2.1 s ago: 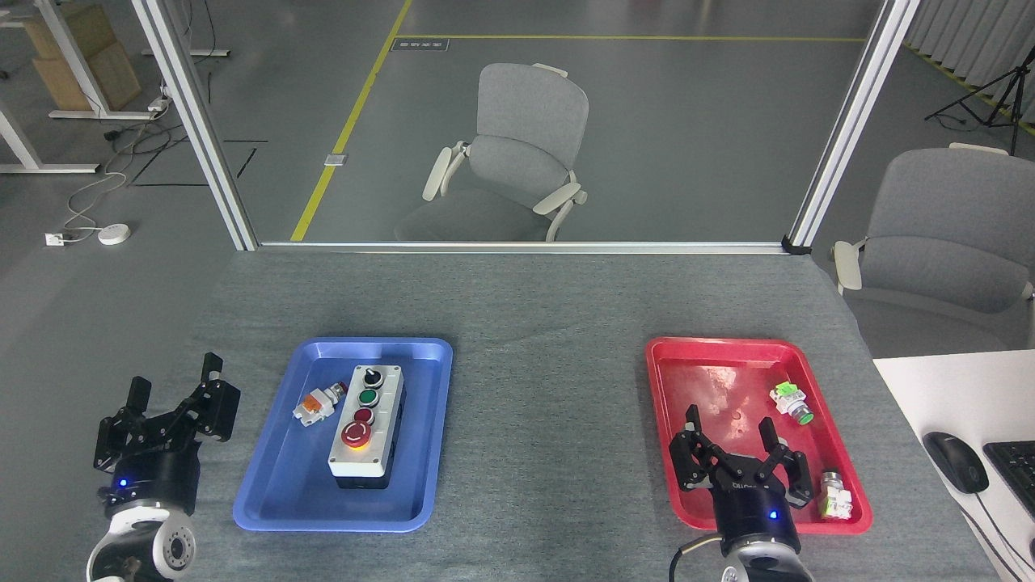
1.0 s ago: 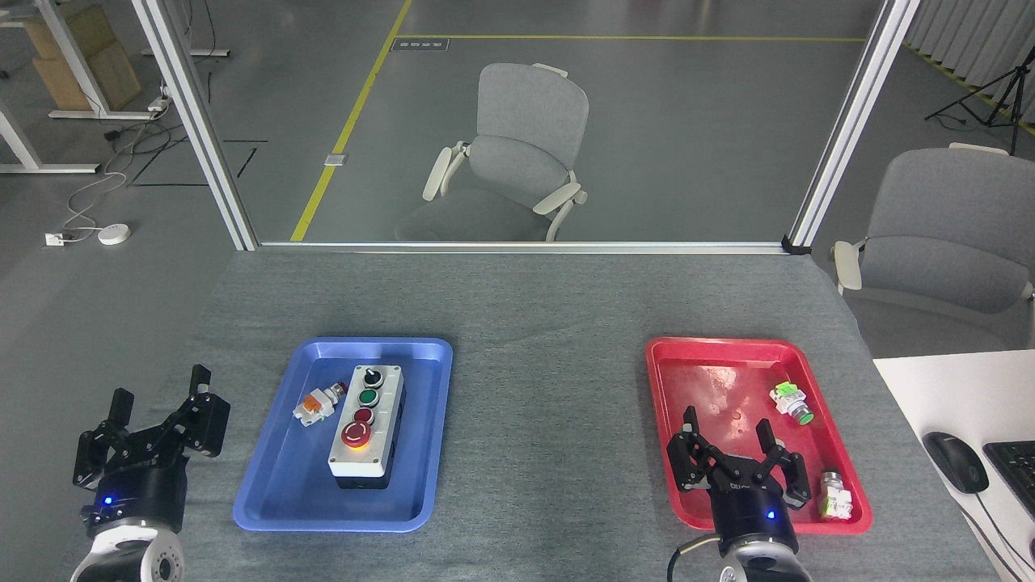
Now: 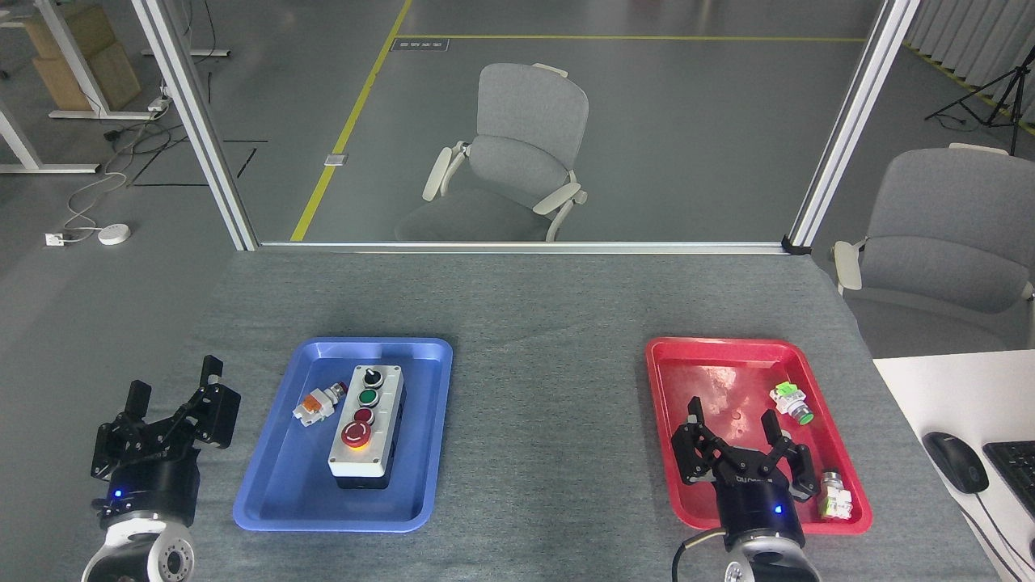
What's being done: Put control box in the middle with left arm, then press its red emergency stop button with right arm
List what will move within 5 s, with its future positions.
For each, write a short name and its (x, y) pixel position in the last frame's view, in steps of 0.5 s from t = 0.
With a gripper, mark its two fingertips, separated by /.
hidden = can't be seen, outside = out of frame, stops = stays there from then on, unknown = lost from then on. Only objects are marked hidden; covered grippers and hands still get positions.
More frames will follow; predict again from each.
grey control box with buttons: (367, 425) (367, 425) (367, 425) (367, 425) (367, 425) (367, 425) (368, 425) (368, 423) (366, 420) (359, 405) (394, 375)
robot's left gripper: (139, 384)/(205, 359) (205, 413)/(266, 391) (275, 470)/(344, 460) (298, 473)/(370, 466) (328, 466)/(396, 463) (330, 465)/(395, 460) (325, 462)/(389, 458) (319, 457)/(382, 452) (328, 444)/(376, 441) (346, 424)/(346, 424) (393, 400)/(393, 400)
robot's right gripper: (763, 412)/(696, 402) (763, 410)/(695, 399) (760, 410)/(693, 399) (761, 410)/(694, 399) (760, 416)/(693, 405) (757, 416)/(690, 406) (755, 415)/(689, 407) (756, 416)/(689, 408) (763, 405)/(695, 398) (769, 403)/(699, 397) (776, 432)/(705, 426)

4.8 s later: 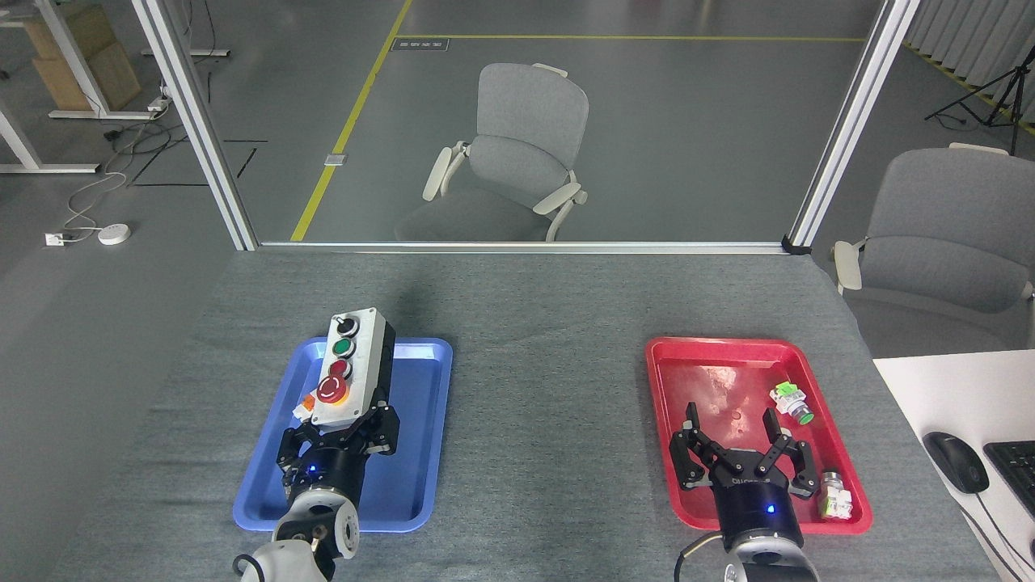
grey control box with buttons: (353, 373) (461, 377) (526, 412) (560, 434) (570, 444) (565, 450) (564, 461) stops
robot's left gripper: (349, 396)/(349, 396) (452, 400)/(452, 400) (513, 429)/(513, 429) (554, 449)/(554, 449) (536, 453)/(568, 465) (519, 450)/(576, 472) (516, 473)/(577, 494) (442, 484)/(508, 502) (271, 412)/(339, 409) (158, 363)/(223, 343) (156, 369)/(218, 346)
robot's right gripper: (762, 412)/(692, 408) (796, 450)/(725, 442) (798, 437)/(726, 430) (792, 439)/(721, 433) (776, 440)/(707, 434) (752, 439)/(685, 433) (702, 427)/(684, 427) (631, 434)/(631, 434) (567, 453)/(567, 453) (560, 466)/(560, 466) (581, 444)/(568, 446)

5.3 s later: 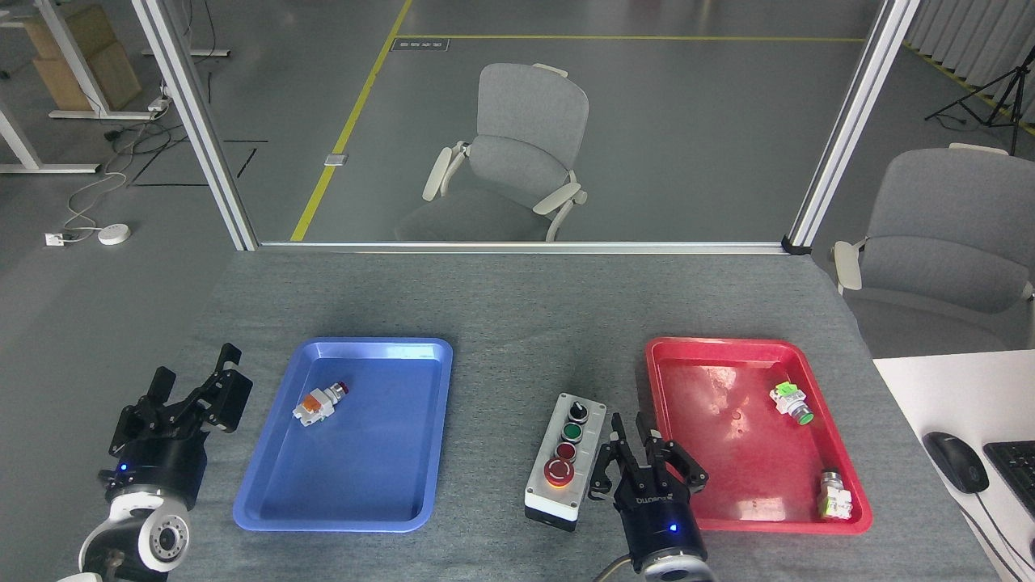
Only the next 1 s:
robot's right gripper: (659, 424)/(593, 429) (773, 436)/(703, 431) (799, 440)/(726, 435)

